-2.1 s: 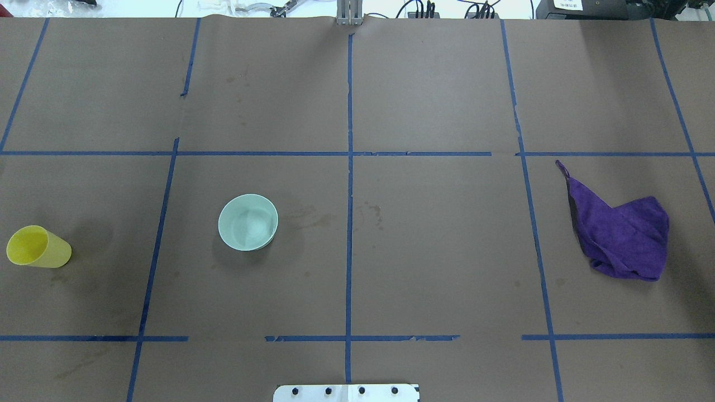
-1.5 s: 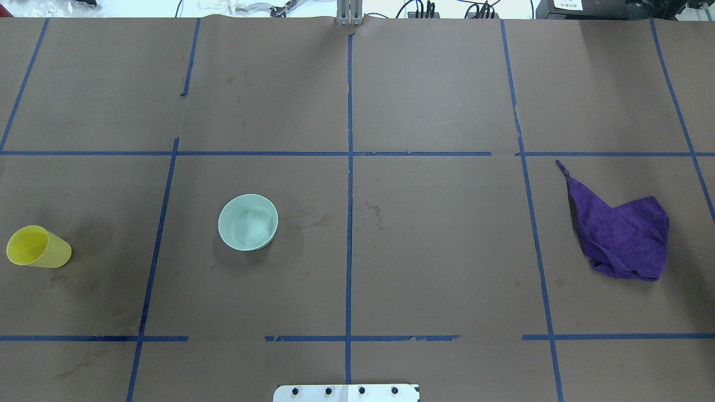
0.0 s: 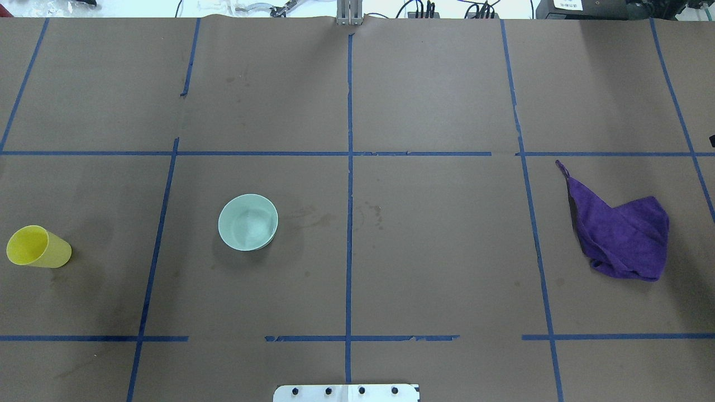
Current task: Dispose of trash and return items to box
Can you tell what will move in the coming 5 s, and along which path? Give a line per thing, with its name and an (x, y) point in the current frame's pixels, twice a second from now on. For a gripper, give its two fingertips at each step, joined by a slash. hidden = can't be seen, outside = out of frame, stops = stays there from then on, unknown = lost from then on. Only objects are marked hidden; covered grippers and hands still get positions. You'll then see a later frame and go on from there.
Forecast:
yellow cup: (38, 247) (38, 247) (38, 247) (38, 247) (34, 238) (11, 216) hidden hidden hidden hidden hidden
robot's left gripper: outside outside/(21, 240) outside/(24, 247) (11, 246)/(23, 248) (17, 236)/(19, 236) outside outside outside outside outside outside
robot's right gripper: (712, 140)/outside (711, 139)/outside (711, 139)/outside (711, 138)/outside (711, 138)/outside (709, 137)/outside (704, 138)/outside (683, 136)/outside (672, 140)/(714, 137) stops

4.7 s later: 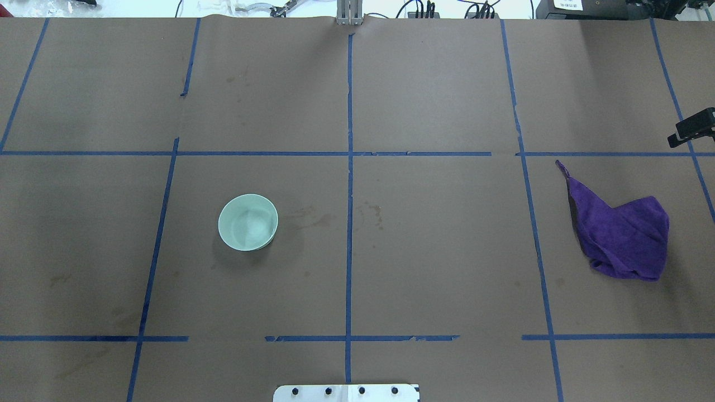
purple cloth: (620, 232) (620, 232) (620, 232) (620, 232) (620, 232) (620, 232) (620, 232) (621, 231) (623, 227) (633, 214) (674, 194)
robot's left gripper: outside outside outside outside outside (16, 125)/(51, 125) (44, 132)/(78, 131) (53, 135)/(87, 134) (71, 140)/(104, 139) (124, 166)/(158, 164) (160, 200)/(194, 198)
robot's right gripper: (670, 141)/(712, 138) (670, 140)/(711, 138) (654, 143)/(696, 141) (630, 156)/(671, 154) (601, 185)/(641, 179) (588, 222)/(625, 211) (589, 243)/(623, 231) (602, 252)/(617, 246) (610, 246)/(611, 245) (648, 208)/(649, 207) outside

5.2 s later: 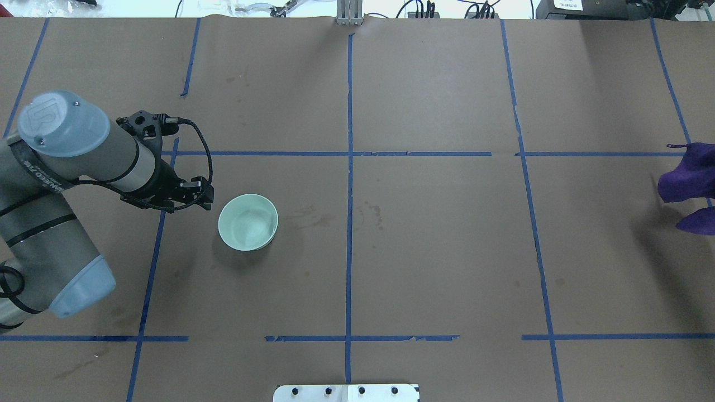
mint green bowl: (248, 222) (248, 222) (248, 222) (248, 222) (248, 222) (247, 224) (248, 224) (226, 203) (169, 153) (89, 121) (5, 112)
robot's left gripper: (172, 207)/(206, 205) (185, 205)/(219, 203) (190, 205)/(223, 202) (194, 206)/(227, 203) (201, 221)/(233, 219) (211, 227)/(232, 226) (222, 227)/(223, 227) (218, 214)/(220, 214) (169, 148)/(170, 148) (51, 113)/(53, 113) outside

